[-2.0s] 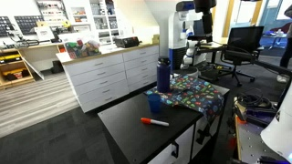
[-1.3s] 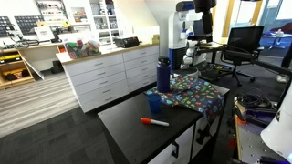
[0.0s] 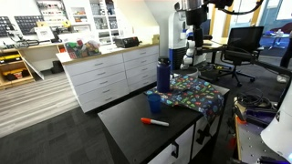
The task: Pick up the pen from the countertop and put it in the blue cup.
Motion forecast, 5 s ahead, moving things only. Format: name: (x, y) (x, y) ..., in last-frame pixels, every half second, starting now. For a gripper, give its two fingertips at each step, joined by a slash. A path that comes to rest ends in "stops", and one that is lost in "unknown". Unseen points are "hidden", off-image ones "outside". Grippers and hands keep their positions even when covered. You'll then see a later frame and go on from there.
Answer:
gripper: (198, 46)/(199, 54) (190, 58)/(191, 67) (179, 71)/(179, 81) (168, 85)/(168, 97) (159, 93)/(157, 106) (155, 95)/(150, 107) (154, 100)/(147, 113) (152, 105)/(145, 118) (152, 108)/(145, 120) stops

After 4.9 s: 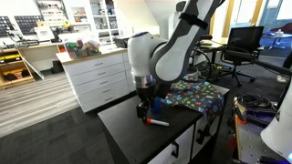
marker pen with orange cap: (155, 122) (155, 122) (155, 122) (155, 122) (155, 122) (155, 122) (154, 125) (152, 124) (150, 121) (144, 111) (138, 103)
gripper: (152, 108)/(145, 120) (152, 109)/(145, 121) (147, 110)/(142, 122) (147, 110)/(142, 122) (148, 113)/(143, 124) (146, 119)/(142, 127) (143, 122)/(142, 125) (143, 122)/(141, 125) (139, 118)/(138, 121) (133, 106)/(131, 109) (126, 97)/(124, 99)

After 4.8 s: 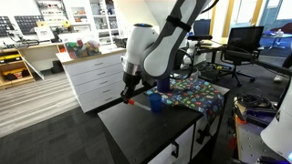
marker pen with orange cap: (138, 105) (137, 99) (135, 91) (136, 86) (137, 80) (136, 69) (139, 63) (145, 61) (151, 60) (155, 64) (154, 68)
gripper: (128, 100)/(126, 102) (126, 93)/(124, 95) (125, 83)/(123, 85) (126, 77)/(124, 78) (127, 66)/(125, 68) (125, 56)/(123, 57) (128, 51)/(127, 52) (134, 48)/(132, 49) (144, 50)/(143, 51) (147, 54)/(146, 55) (146, 58)/(145, 59)

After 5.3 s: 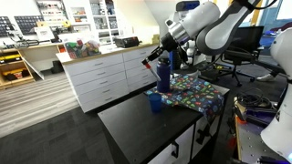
marker pen with orange cap: (153, 72) (148, 75) (146, 77) (147, 79) (147, 80) (148, 83) (150, 86) (153, 89) (153, 95) (153, 99) (153, 98)
gripper: (144, 62)/(143, 63) (140, 66)/(139, 67) (138, 68)/(137, 69) (139, 70)/(139, 71) (139, 70)/(139, 71) (140, 73)/(139, 74) (142, 77)/(142, 77) (145, 80)/(145, 81) (146, 85)/(146, 86) (143, 91)/(143, 92) (141, 87)/(140, 91)

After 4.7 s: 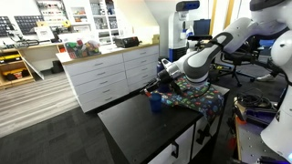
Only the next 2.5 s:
gripper: (142, 91)/(142, 93) (140, 84)/(139, 89) (134, 82)/(130, 86) (132, 91)/(124, 97) (133, 88)/(125, 96) (134, 88)/(126, 96)

